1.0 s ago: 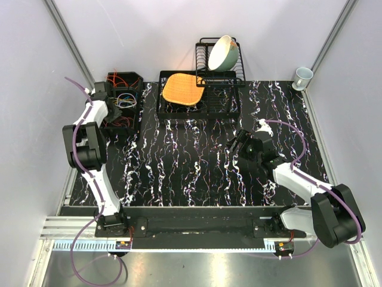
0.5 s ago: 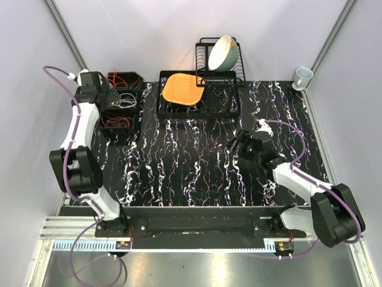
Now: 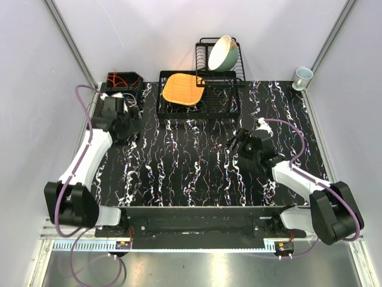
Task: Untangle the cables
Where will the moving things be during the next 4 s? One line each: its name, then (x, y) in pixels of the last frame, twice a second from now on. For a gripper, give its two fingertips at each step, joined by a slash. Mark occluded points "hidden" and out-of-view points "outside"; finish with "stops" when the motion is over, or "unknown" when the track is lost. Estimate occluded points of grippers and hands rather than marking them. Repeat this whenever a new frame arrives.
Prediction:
left gripper: (138, 113)/(138, 129) (139, 134)/(141, 152) (135, 139)/(139, 157) (126, 146)/(133, 161) (122, 146)/(130, 161) (119, 146)/(128, 159) (108, 150)/(135, 154) (104, 143)/(136, 147) (105, 140)/(137, 145)
right gripper: (229, 146)/(238, 131) (230, 136)/(237, 120) (244, 128)/(254, 117) (259, 130)/(287, 130) (264, 130)/(292, 133) (267, 131)/(295, 135) stops

